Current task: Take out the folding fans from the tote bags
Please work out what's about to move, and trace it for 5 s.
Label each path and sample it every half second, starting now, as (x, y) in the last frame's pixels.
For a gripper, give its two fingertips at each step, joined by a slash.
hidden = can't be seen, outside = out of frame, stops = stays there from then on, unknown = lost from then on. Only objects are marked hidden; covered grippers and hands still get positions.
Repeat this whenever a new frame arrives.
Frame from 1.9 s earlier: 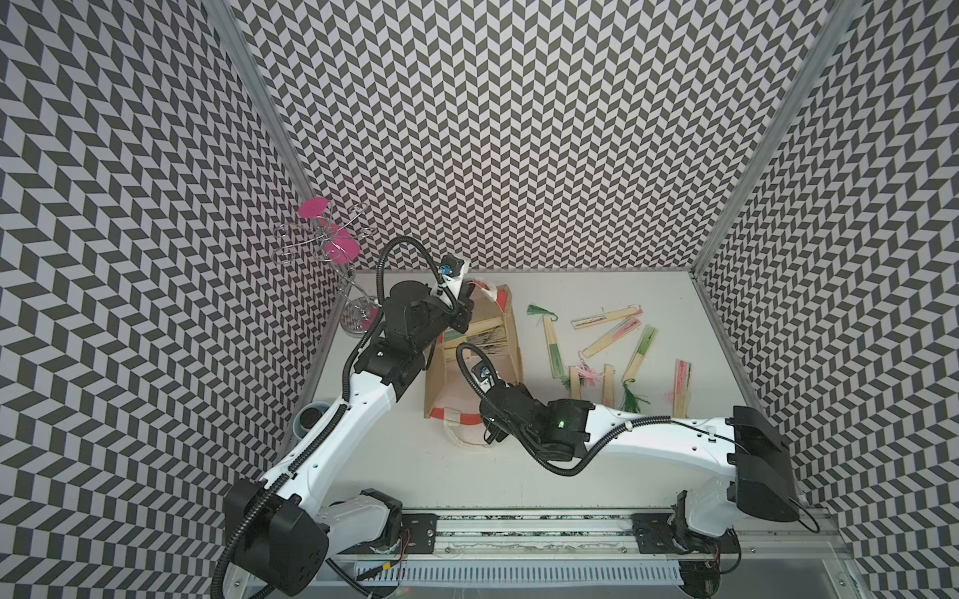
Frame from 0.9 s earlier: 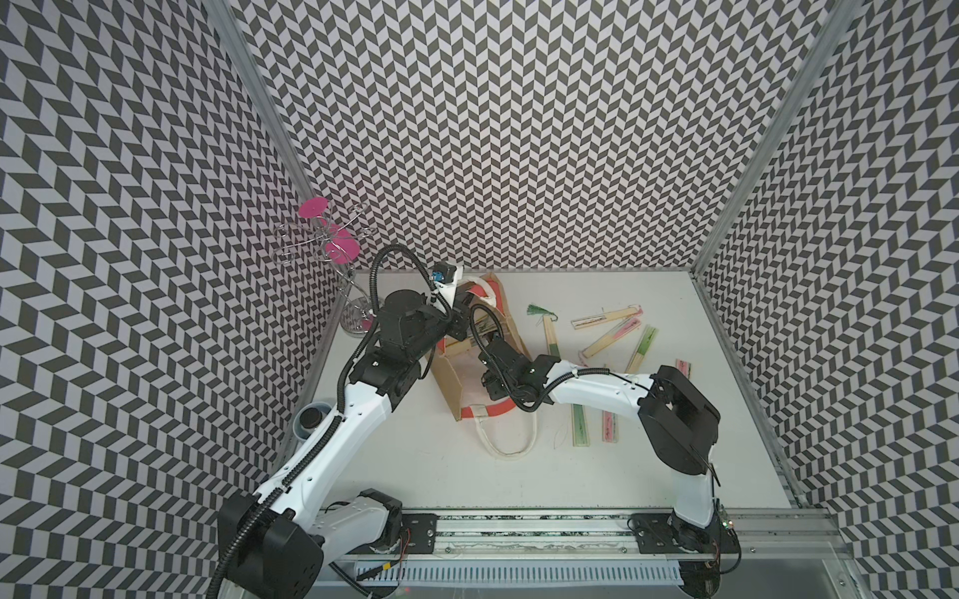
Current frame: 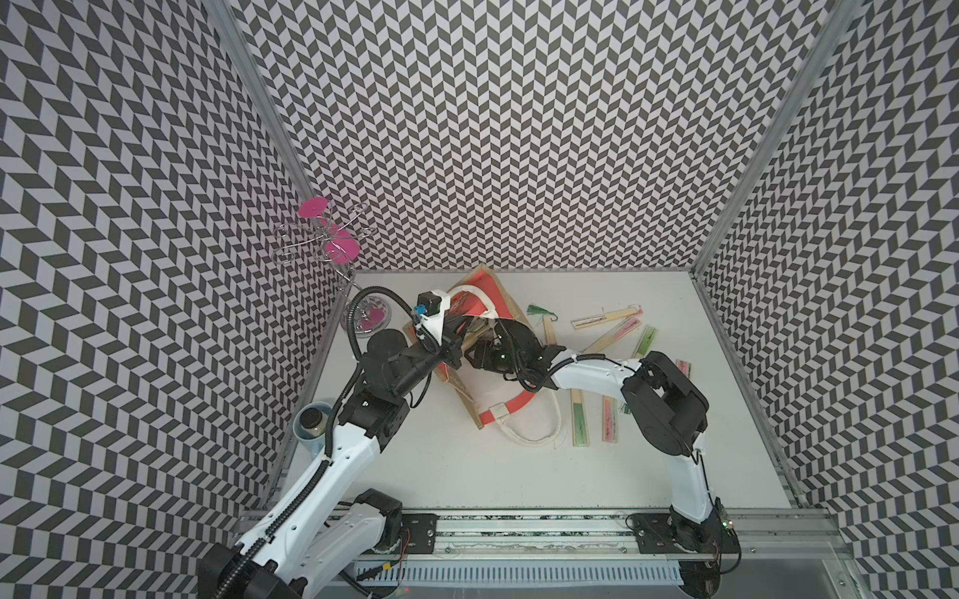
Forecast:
burlap tote bag with red trim: (482, 350) (489, 347) (487, 347) (487, 347) (492, 347) (493, 346) (491, 344) (486, 342) (487, 340) (495, 337) (505, 338)
robot's left gripper: (472, 314)/(472, 314) (461, 344)/(462, 345) (454, 360)/(455, 360) (453, 359)/(454, 359) (453, 357)/(453, 358) (453, 357)/(453, 357) (452, 357)/(452, 357) (456, 358)/(457, 359) (460, 372)/(460, 372) (466, 374)/(466, 374) (459, 368)/(459, 368)
robot's right gripper: (466, 353)/(482, 356) (467, 347)/(481, 353) (468, 344)/(479, 348) (471, 345)/(479, 347) (475, 349)/(480, 350) (467, 342)/(474, 344) (461, 337)/(469, 341) (455, 334)/(463, 338) (454, 328)/(461, 331) (468, 320)/(470, 322) (467, 320)/(474, 325)

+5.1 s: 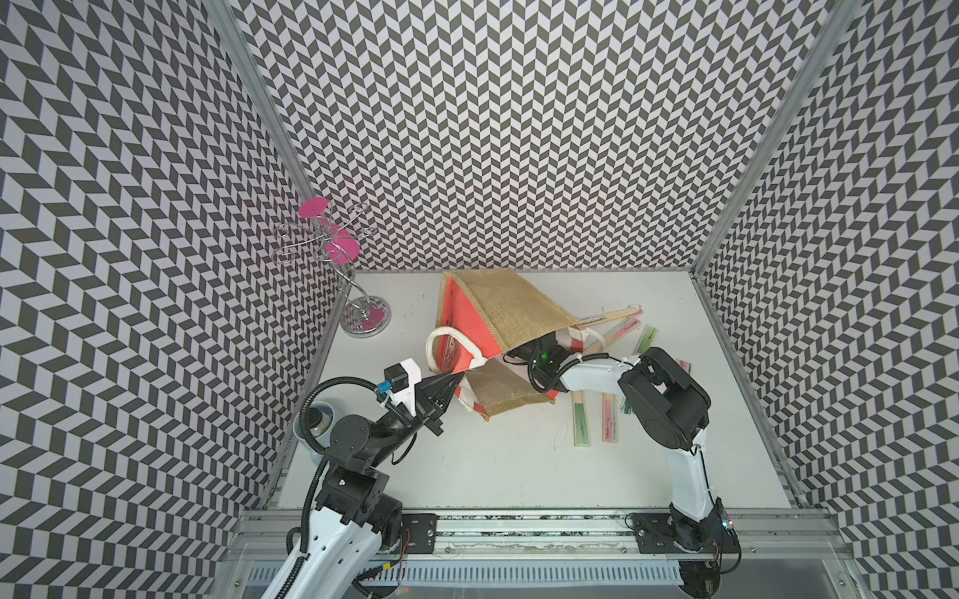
burlap tote bag with red trim: (506, 338) (512, 342) (517, 345) (511, 341) (479, 347) (474, 344) (471, 343) (465, 343) (454, 350) (462, 358) (461, 357)
bamboo folding fan with dark leaf: hidden hidden (498, 350) (508, 336) (516, 327) (530, 316) (564, 301) (575, 331) (535, 380) (522, 366) (520, 370)
pink bamboo folding fan: hidden hidden hidden hidden hidden hidden hidden hidden (444, 326) (459, 341) (454, 339)
robot's left gripper: (463, 372)/(464, 372) (472, 376)/(472, 376) (458, 369)/(458, 369) (449, 324)/(449, 324) (444, 306)/(445, 306) (434, 300)/(435, 300) (431, 299)/(431, 299) (421, 296)/(421, 296) (415, 294)/(416, 294) (422, 299)/(422, 299) (425, 299)/(425, 299)
robot's right gripper: (464, 318)/(471, 324) (465, 318)/(469, 321) (486, 336)/(491, 339) (493, 348)/(499, 348) (498, 350)/(505, 349) (507, 341)/(514, 340) (557, 304)/(564, 305) (558, 350)/(566, 351) (530, 389)/(537, 388) (517, 377)/(531, 375) (531, 359)/(550, 357)

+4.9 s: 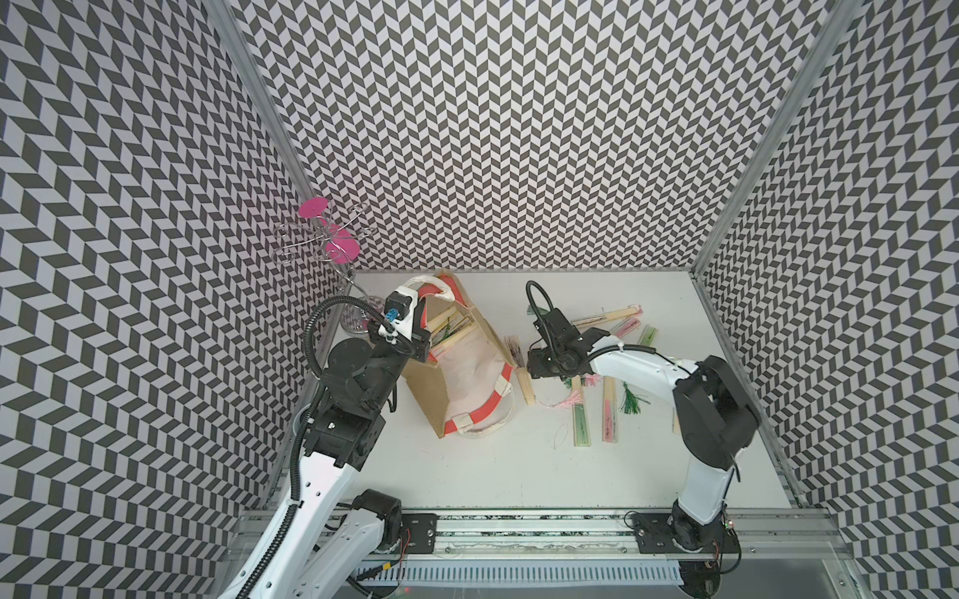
burlap tote bag with red trim: (460, 356) (465, 359) (463, 358) (467, 359) (479, 350) (494, 335) (509, 332) (518, 332) (520, 330) (516, 332) (501, 351)
pink bamboo folding fan: (453, 338) (458, 343) (458, 343) hidden hidden hidden hidden hidden hidden hidden (491, 345)
robot's left gripper: (424, 299)/(424, 299) (430, 300)/(430, 300) (434, 301)/(434, 301) (438, 303)/(438, 303) (444, 316)/(445, 316) (450, 356)/(451, 357) (454, 358)/(454, 359) (455, 362)/(455, 362) (456, 366)/(456, 367) (453, 358)/(453, 358) (436, 322)/(436, 322)
robot's right gripper: (528, 368)/(546, 366) (529, 348)/(547, 342) (475, 406)/(487, 394) (466, 392)/(477, 386) (471, 356)/(487, 355) (474, 334)/(488, 336) (488, 331)/(499, 333) (498, 330)/(507, 332) (502, 322)/(510, 325) (497, 324)/(504, 326) (478, 363)/(486, 361)

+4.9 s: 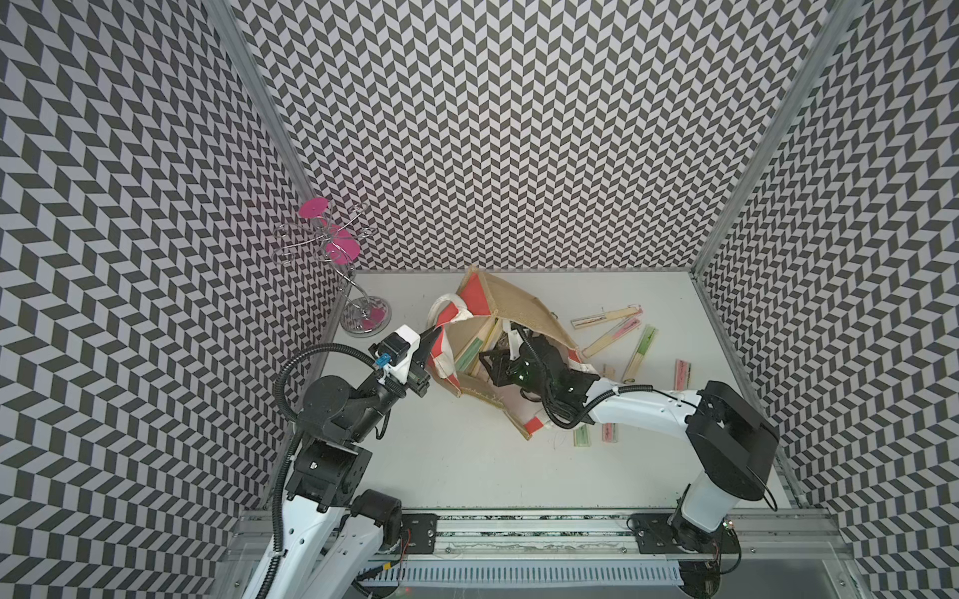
burlap tote bag with red trim: (505, 350) (487, 352) (468, 358) (455, 367) (456, 368) (456, 368) (456, 368) (456, 368) (453, 367) (448, 368) (443, 368)
pink bamboo folding fan: (490, 346) (497, 341) (514, 329) (535, 318) (533, 329) stops
robot's left gripper: (438, 326)/(439, 326) (432, 313)/(432, 313) (427, 305)/(427, 305) (421, 306)/(421, 306) (420, 306)/(421, 307) (420, 306)/(420, 307) (420, 308)/(421, 308) (423, 309)/(423, 309) (427, 306)/(428, 306) stops
robot's right gripper: (481, 355)/(488, 354) (480, 368)/(488, 364) (498, 357)/(504, 352) (534, 313)/(543, 311) (531, 347)/(540, 345) (530, 347)/(538, 345) (527, 350)/(541, 346) (536, 332)/(551, 329) (555, 342)/(570, 333) (515, 373)/(528, 361) (461, 427)/(471, 414)

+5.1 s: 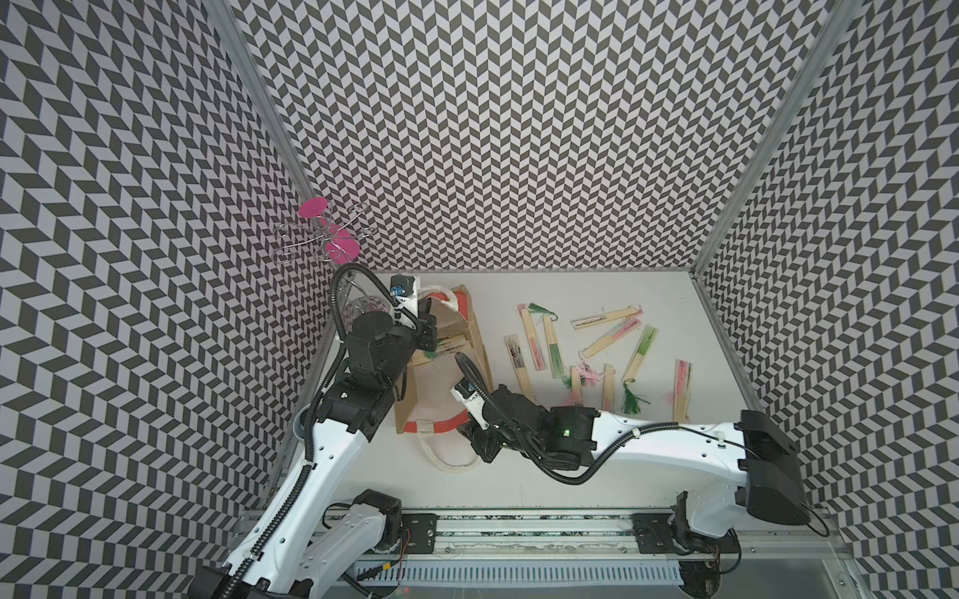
burlap tote bag with red trim: (442, 368) (459, 363) (477, 357) (489, 355) (496, 349) (499, 347) (500, 346) (500, 348) (494, 361) (484, 360) (466, 356)
cream folding fan with pink tassel: (441, 349) (446, 351) (451, 352) hidden hidden hidden hidden hidden (473, 346) (483, 338) (491, 336)
robot's left gripper: (429, 300)/(429, 300) (433, 301)/(434, 302) (436, 308)/(437, 308) (445, 347)/(445, 347) (458, 373)/(458, 373) (460, 373)/(461, 373) (459, 371)/(459, 372) (453, 362)/(453, 362) (437, 334)/(437, 334) (429, 326)/(429, 326) (417, 314)/(418, 314)
robot's right gripper: (457, 430)/(467, 418) (433, 404)/(443, 396) (454, 368)/(467, 366) (453, 352)/(469, 353) (466, 344)/(481, 345) (474, 342)/(481, 343) (477, 335)/(486, 337) (478, 338)/(482, 338) (459, 351)/(463, 350) (466, 358)/(469, 357) (483, 357)/(486, 354)

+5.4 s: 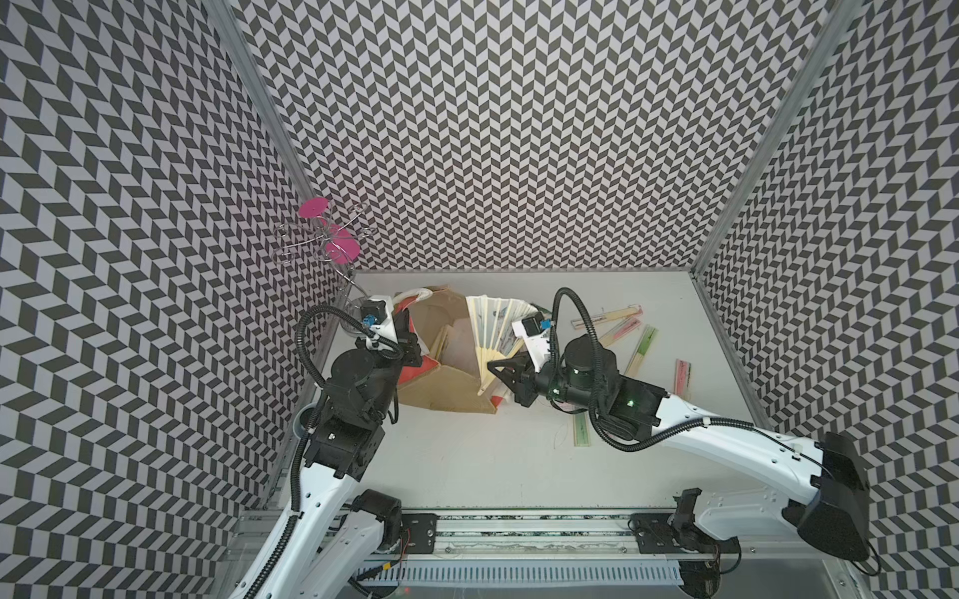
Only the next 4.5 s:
burlap tote bag with red trim: (453, 353) (435, 359) (420, 350) (410, 340) (401, 330) stops
cream folding fan with pink tassel: (498, 334) (532, 316) (551, 379) (543, 399) (534, 419) (526, 429) (517, 432) (510, 434) stops
robot's left gripper: (406, 310)/(406, 310) (389, 309)/(389, 309) (377, 302)/(378, 302) (351, 288)/(352, 288) (345, 274)/(345, 273) stops
robot's right gripper: (488, 367)/(490, 364) (524, 348)/(528, 347) (550, 396)/(554, 394) (553, 415)/(557, 413) (545, 432)/(548, 430) (518, 433)/(524, 430) (502, 447)/(518, 434) (503, 440)/(523, 423) (518, 449)/(533, 436) (514, 453)/(525, 443)

